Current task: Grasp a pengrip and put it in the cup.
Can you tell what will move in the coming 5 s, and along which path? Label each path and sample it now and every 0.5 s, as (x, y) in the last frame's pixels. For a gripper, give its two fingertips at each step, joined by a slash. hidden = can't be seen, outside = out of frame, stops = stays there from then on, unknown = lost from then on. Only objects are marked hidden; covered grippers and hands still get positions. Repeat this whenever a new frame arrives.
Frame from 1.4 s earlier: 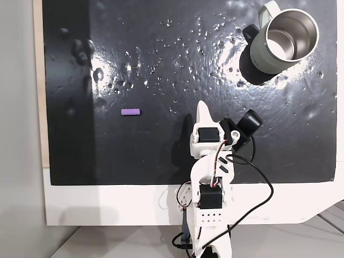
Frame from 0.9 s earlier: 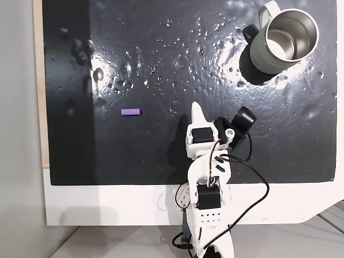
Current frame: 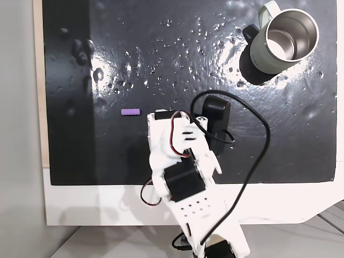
purple pen grip: (131, 112) (131, 112) hidden hidden hidden hidden hidden hidden (206, 74) (247, 64) (289, 47)
gripper: (161, 117)/(161, 117) (148, 115)/(149, 93) (140, 122)/(141, 103) (135, 113)/(136, 95) (137, 115)/(138, 100) (134, 109)/(134, 107) (123, 104)/(122, 103) (130, 90)/(130, 89) (181, 79)/(181, 78) (257, 67)/(257, 66) (300, 46)/(300, 45)

